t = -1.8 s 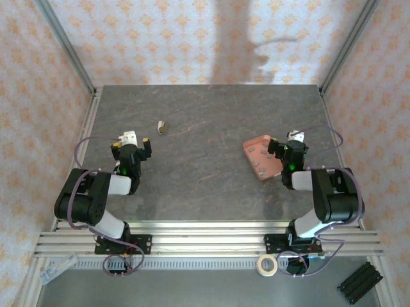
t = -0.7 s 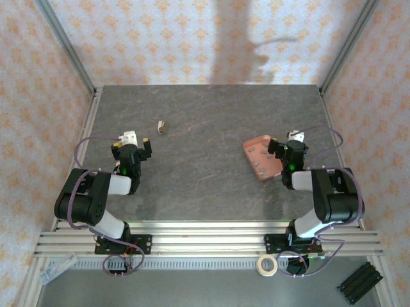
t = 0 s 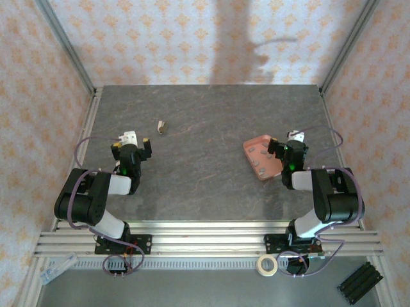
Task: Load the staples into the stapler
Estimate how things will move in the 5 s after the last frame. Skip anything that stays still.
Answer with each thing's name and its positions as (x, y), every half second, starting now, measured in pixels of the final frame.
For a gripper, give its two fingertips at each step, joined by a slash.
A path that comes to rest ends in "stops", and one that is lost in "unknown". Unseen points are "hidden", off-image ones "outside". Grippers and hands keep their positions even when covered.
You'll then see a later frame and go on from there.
pink tray of staples: (265, 157) (265, 157) (265, 157) (265, 157) (265, 157) (265, 157) (265, 157) (265, 157) (263, 155) (260, 151) (259, 147)
robot's left gripper: (120, 143)/(143, 140) (120, 143)/(143, 140) (120, 144)/(143, 140) (129, 125)/(153, 125) (148, 137)/(167, 138) (148, 155)/(166, 155) (156, 162)/(172, 160) (158, 161)/(175, 159) (161, 153)/(177, 151) (156, 141)/(171, 138) (156, 126)/(169, 124)
robot's right gripper: (276, 140)/(297, 145) (276, 140)/(297, 145) (276, 140)/(297, 145) (280, 122)/(304, 126) (269, 138)/(288, 147) (235, 155)/(256, 159) (229, 146)/(252, 148) (236, 148)/(257, 153) (229, 143)/(248, 148) (228, 119)/(246, 124) (234, 116)/(251, 120)

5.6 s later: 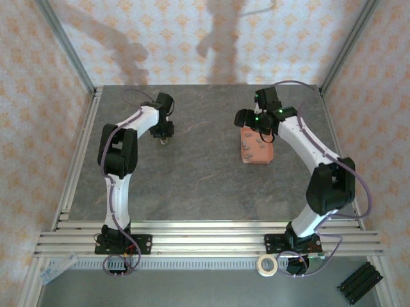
beige stapler: (163, 136) (176, 153) (189, 163) (195, 161) (199, 160) (201, 159) (209, 168) (213, 175) hidden (219, 178) (219, 178)
robot's left gripper: (161, 135)/(167, 135) (177, 157)/(182, 154) (191, 158)/(194, 154) (199, 158)/(201, 153) (201, 155)/(202, 149) (204, 157)/(206, 147) (194, 168)/(200, 158) (183, 170)/(194, 162) (180, 171)/(192, 164) stops
robot's right gripper: (239, 122)/(256, 126) (219, 153)/(235, 155) (196, 170)/(207, 167) (192, 165)/(203, 161) (199, 157)/(203, 156) (201, 157)/(204, 156) (210, 167)/(213, 166) (214, 175)/(217, 174) (216, 181)/(227, 176) (218, 163)/(230, 161) (214, 172)/(226, 170)

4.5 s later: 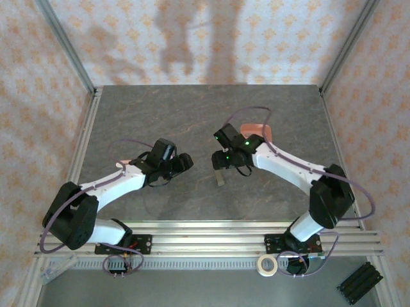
beige stapler: (219, 178) (219, 178) (219, 177) (219, 173) (219, 167) (218, 161) (215, 163) (214, 163) (216, 160) (218, 157) (221, 153)
robot's left gripper: (179, 170)/(191, 163) (178, 170)/(190, 163) (178, 172)/(190, 165) (180, 172)/(192, 166) (188, 163)/(198, 160) (191, 161)/(200, 160) (196, 160)/(204, 159) (202, 159)/(209, 159) (203, 159)/(210, 159) (199, 168)/(207, 167) (198, 166)/(204, 163)
robot's right gripper: (218, 163)/(230, 160) (214, 172)/(226, 170) (215, 176)/(224, 174) (218, 170)/(222, 169) (218, 167)/(221, 163) (216, 163)/(219, 159) (213, 165)/(215, 161) (212, 167)/(214, 162) (211, 166)/(213, 161) (213, 162)/(215, 157) (217, 153)/(220, 149)

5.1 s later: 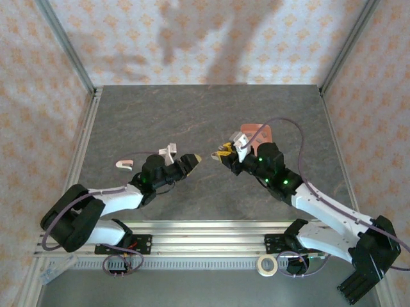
beige stapler: (222, 152) (213, 151) (208, 151) (205, 150) (204, 152) (203, 157) (199, 164) (195, 173) (195, 175) stops
robot's left gripper: (196, 164)/(201, 159) (197, 155)/(197, 146) (200, 155)/(199, 147) (200, 152)/(199, 146) (199, 150)/(198, 146) (198, 153)/(198, 150) (190, 149)/(192, 148) (189, 158)/(192, 157) stops
robot's right gripper: (220, 151)/(223, 147) (214, 147)/(217, 144) (206, 148)/(209, 145) (204, 149)/(207, 145) (203, 150)/(207, 147) (205, 158)/(213, 150) (214, 159)/(225, 151) (198, 167)/(209, 157) (193, 169)/(204, 163) (192, 173)/(203, 167) (202, 174)/(213, 167)

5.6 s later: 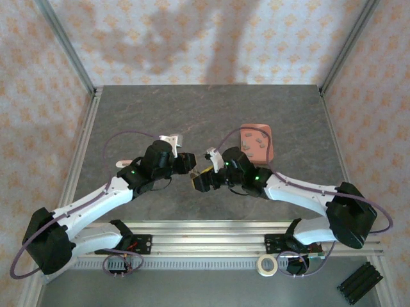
beige stapler: (197, 177) (197, 171) (209, 158) hidden hidden hidden (210, 157) stops
robot's left gripper: (192, 158)/(196, 158) (193, 158)/(198, 158) (167, 157)/(186, 152) (153, 164)/(174, 157) (152, 165)/(172, 158) (151, 166)/(172, 158) (145, 172)/(165, 161) (130, 175)/(146, 158) (113, 181)/(122, 163) (120, 173)/(127, 157) (125, 171)/(130, 160)
robot's right gripper: (192, 181)/(202, 174) (193, 173)/(197, 171) (207, 161)/(212, 160) (203, 163)/(208, 162) (205, 157)/(211, 156) (206, 158)/(218, 158) (205, 151)/(221, 151) (210, 154)/(226, 154) (211, 158)/(227, 157) (214, 159)/(230, 158) (219, 158)/(234, 157)

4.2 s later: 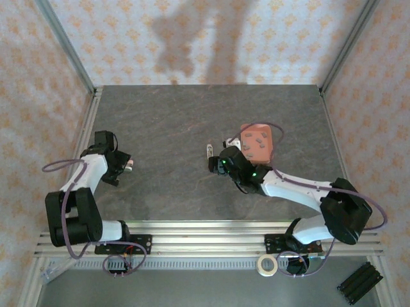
pink and white stapler: (125, 165) (125, 165) (137, 167) (149, 169) (161, 169) (173, 167) (184, 166) (187, 166) (190, 166) (201, 172) (206, 178)
robot's left gripper: (117, 179)/(125, 162) (122, 172)/(128, 158) (126, 170)/(129, 163) (144, 173)/(147, 167) (169, 176)/(171, 171) (178, 170)/(179, 163) (182, 167)/(183, 160) (182, 166)/(182, 160) (184, 173)/(184, 157) (174, 184)/(179, 163) (168, 191)/(176, 171)
robot's right gripper: (213, 159)/(229, 158) (215, 159)/(231, 158) (220, 158)/(235, 158) (222, 160)/(238, 159) (204, 167)/(217, 165) (187, 172)/(198, 170) (181, 168)/(190, 167) (179, 166)/(185, 165) (188, 167)/(191, 166) (201, 173)/(204, 172) (206, 180)/(210, 177)

